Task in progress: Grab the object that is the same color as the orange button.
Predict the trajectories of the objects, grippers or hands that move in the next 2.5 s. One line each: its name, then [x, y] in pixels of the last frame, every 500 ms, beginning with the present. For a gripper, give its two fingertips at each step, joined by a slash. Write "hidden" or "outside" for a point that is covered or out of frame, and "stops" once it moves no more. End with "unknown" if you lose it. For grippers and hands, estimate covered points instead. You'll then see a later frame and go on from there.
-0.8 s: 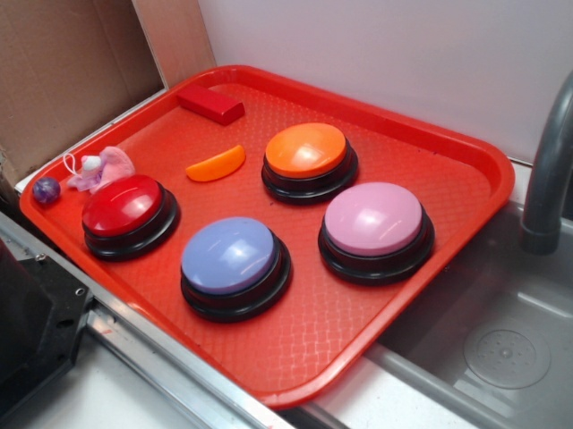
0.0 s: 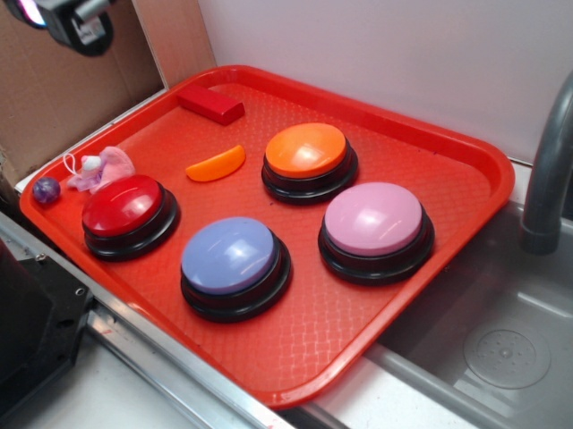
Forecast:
robot's right gripper: [55, 21]/[100, 38] [149, 85]/[184, 107] [200, 132]/[230, 159] [203, 152]/[230, 182] [211, 154]/[229, 172] [215, 156]/[230, 170]

